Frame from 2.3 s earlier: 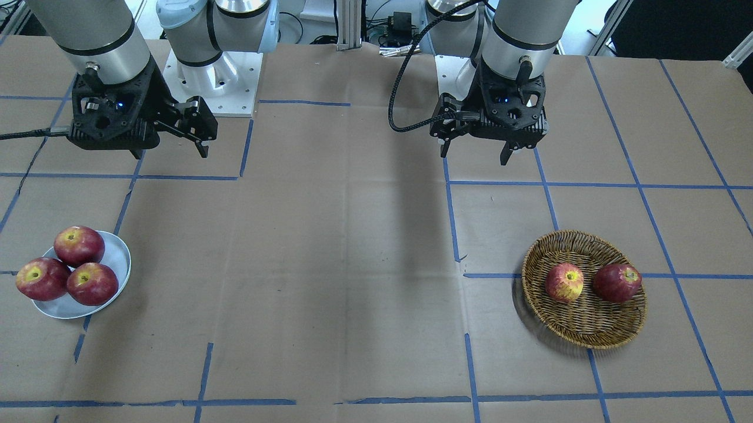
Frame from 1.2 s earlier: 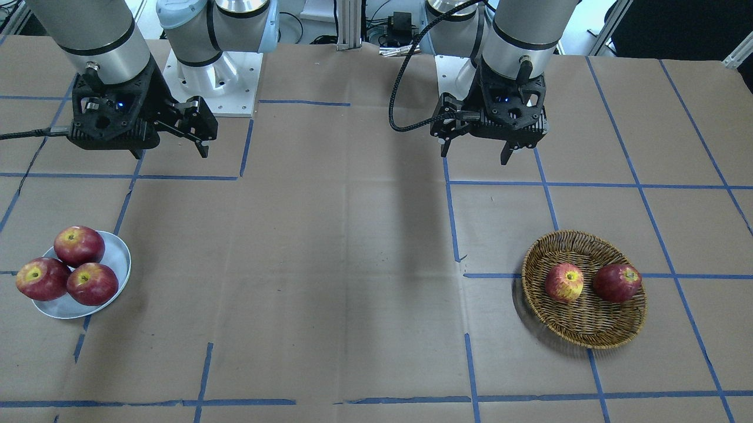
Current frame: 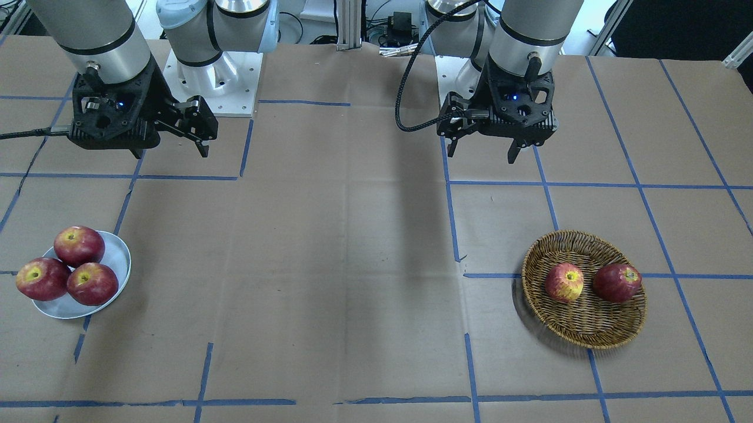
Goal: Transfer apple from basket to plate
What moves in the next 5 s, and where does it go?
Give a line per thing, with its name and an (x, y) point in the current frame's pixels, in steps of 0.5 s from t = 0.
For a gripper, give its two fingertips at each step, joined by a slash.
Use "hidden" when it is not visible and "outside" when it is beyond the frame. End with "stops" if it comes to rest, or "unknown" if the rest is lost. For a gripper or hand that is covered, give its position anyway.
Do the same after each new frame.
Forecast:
red-yellow apple: (565, 282) (565, 282) (565, 282) (565, 282) (565, 282) (565, 282) (533, 278) (471, 270) (409, 261) (365, 259) (348, 261)
robot's left gripper: (507, 160)/(453, 154) (539, 195)/(490, 186) (581, 240)/(537, 230) (601, 276)/(558, 266) (594, 287)/(552, 276) (582, 288)/(545, 278) (571, 289)/(548, 282) (542, 285)/(517, 279) (440, 264)/(415, 261) (369, 260)/(345, 257) (359, 262)/(335, 259)

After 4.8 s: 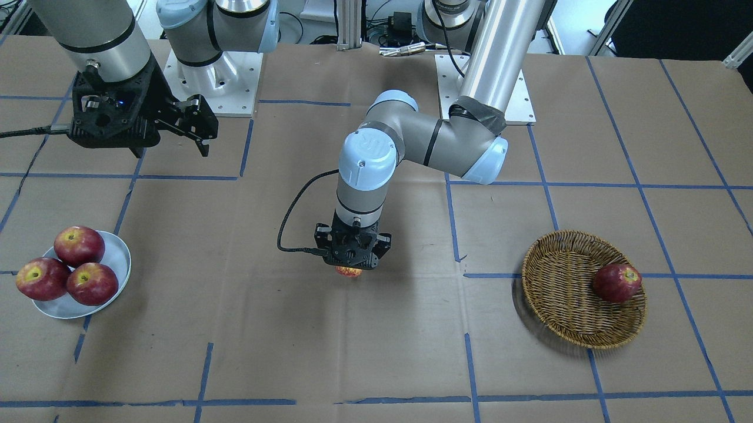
robot's left gripper: (361, 262)/(338, 258) (357, 262)/(334, 259) (364, 263)/(330, 257) (377, 265)/(332, 258) (433, 219)/(380, 207) (518, 146)/(460, 133) (527, 136)/(472, 124) stops
robot's right gripper: (204, 151)/(144, 152) (204, 152)/(144, 153) (204, 152)/(144, 153) (204, 152)/(144, 153) (202, 155)/(142, 156) (235, 167)/(175, 167) (313, 206)/(257, 203) (360, 244)/(311, 241) (363, 260)/(319, 258) (362, 265)/(322, 263) (355, 267)/(329, 265)

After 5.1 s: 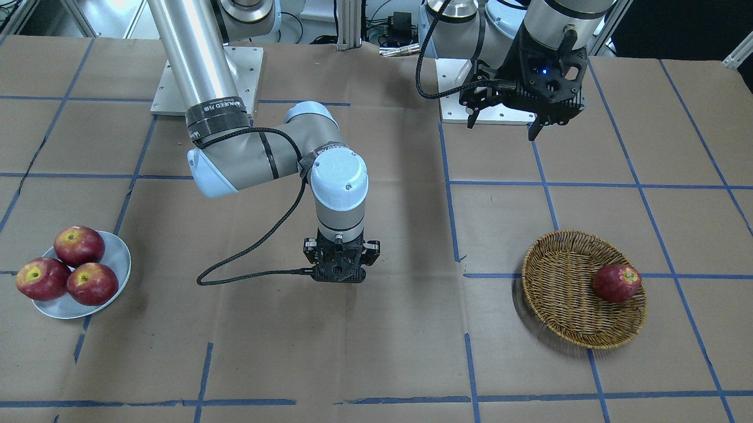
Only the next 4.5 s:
red-yellow apple: hidden hidden hidden (77, 249) (68, 251) (59, 254) stops
robot's right gripper: (354, 267)/(330, 266) (342, 265)/(317, 263) (237, 257)/(209, 255) (97, 255)/(66, 256) (59, 258)/(30, 261) (71, 259)/(43, 262) (67, 263)/(39, 265) (65, 262)/(12, 266) (80, 228)/(21, 235) (181, 176)/(122, 182)

